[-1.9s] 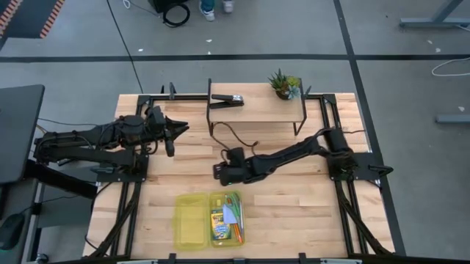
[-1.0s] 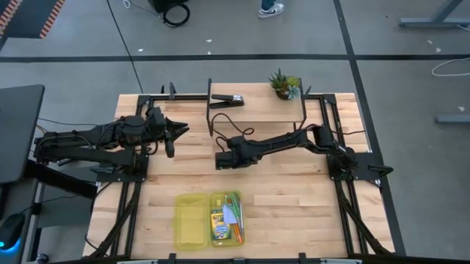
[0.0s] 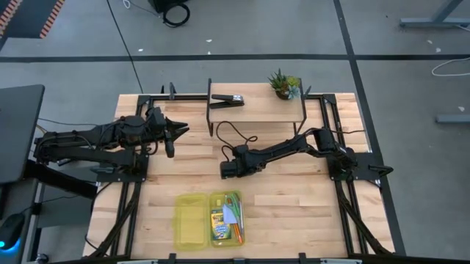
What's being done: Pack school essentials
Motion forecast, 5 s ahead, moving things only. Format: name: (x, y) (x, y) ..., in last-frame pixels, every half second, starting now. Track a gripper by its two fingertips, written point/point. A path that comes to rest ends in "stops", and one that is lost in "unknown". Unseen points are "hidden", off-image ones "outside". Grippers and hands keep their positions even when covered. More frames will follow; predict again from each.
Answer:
robot's left gripper: (188, 124)/(189, 128) (188, 124)/(189, 128) (187, 125)/(189, 129) (187, 125)/(189, 129) (187, 124)/(189, 129) (187, 125)/(189, 129) (189, 136)/(190, 139) (190, 132)/(191, 135) stops
robot's right gripper: (238, 166)/(243, 165) (234, 170)/(236, 169) (218, 187)/(219, 185) (217, 205)/(217, 202) (218, 206)/(219, 199) (219, 198)/(221, 191) (226, 184)/(228, 177) (228, 171)/(231, 163) (252, 154)/(255, 148) (287, 141)/(288, 135) (302, 135)/(302, 130)

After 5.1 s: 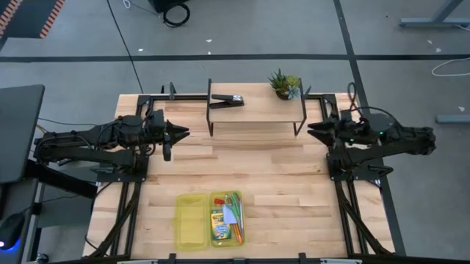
robot's right gripper: (306, 132)/(306, 127) (314, 131)/(313, 126) (305, 133)/(304, 130) (300, 133)/(299, 131) (298, 139)/(297, 137) (298, 138)/(298, 137) (295, 142)/(295, 139) stops

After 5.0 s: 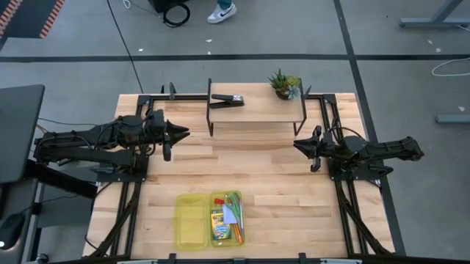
robot's left gripper: (189, 129)/(190, 132) (189, 129)/(190, 132) (189, 129)/(190, 133) (183, 131)/(184, 136) (183, 136)/(184, 140) (183, 150)/(183, 154) (177, 148)/(177, 152) stops

